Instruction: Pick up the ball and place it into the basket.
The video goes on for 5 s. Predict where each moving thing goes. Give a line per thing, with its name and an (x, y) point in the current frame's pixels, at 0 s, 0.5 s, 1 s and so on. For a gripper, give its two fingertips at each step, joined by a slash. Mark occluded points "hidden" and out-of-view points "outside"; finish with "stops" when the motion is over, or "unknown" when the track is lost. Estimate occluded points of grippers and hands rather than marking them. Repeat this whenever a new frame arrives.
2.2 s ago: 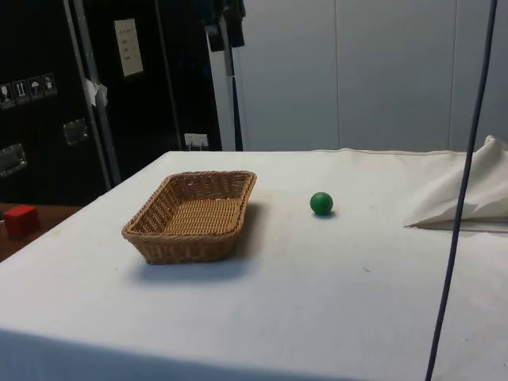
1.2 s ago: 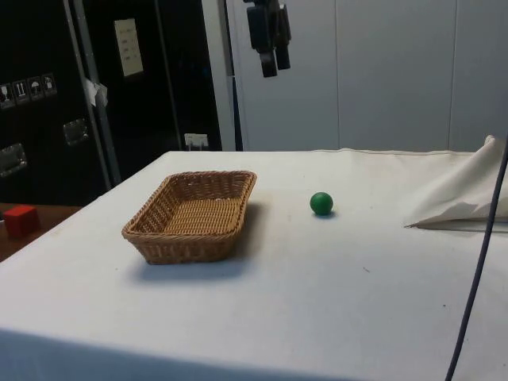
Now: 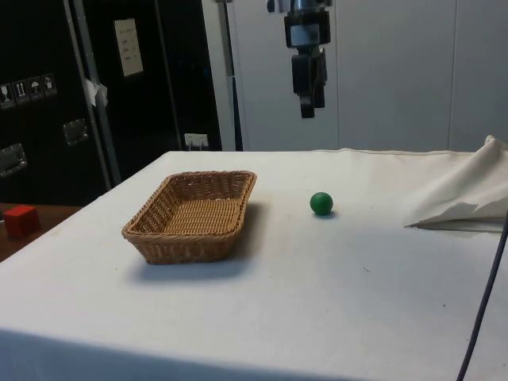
black robot gripper: (308, 116)/(319, 106) (313, 141)/(325, 128) (318, 163)/(330, 147) (317, 176)/(328, 158) (320, 186)/(329, 167) (317, 192)/(327, 174) (314, 199)/(325, 181) (311, 208)/(322, 189) (314, 214)/(323, 198) (315, 212)/(324, 200) (312, 203)/(320, 192)

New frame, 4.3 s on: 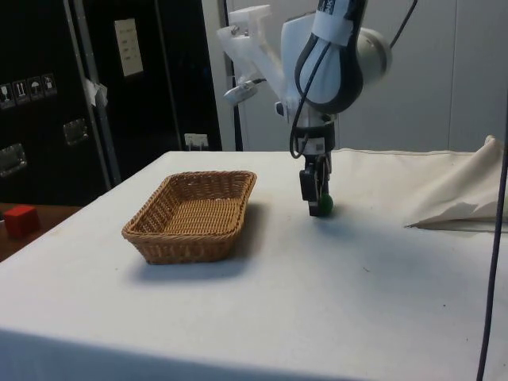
green ball: (321, 203) (321, 204) (312, 182) (299, 161) (282, 140) (260, 137) (233, 149) (208, 169) (196, 190) (195, 206) (196, 215)
black robot gripper: (315, 213)/(324, 200) (316, 211)/(324, 201) (306, 190)/(315, 179) (294, 168)/(302, 158) (276, 147)/(285, 138) (253, 144)/(263, 134) (227, 156)/(237, 146) (202, 177)/(212, 166) (189, 198)/(199, 186) (189, 214)/(198, 202) (183, 209)/(203, 192)

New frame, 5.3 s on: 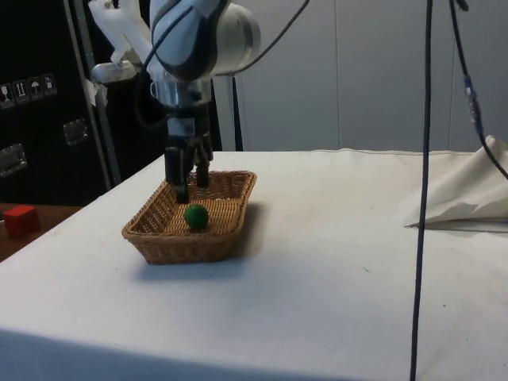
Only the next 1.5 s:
black robot gripper: (183, 202)/(203, 185) (196, 175)/(214, 160) (216, 156)/(230, 143) (224, 146)/(239, 132)

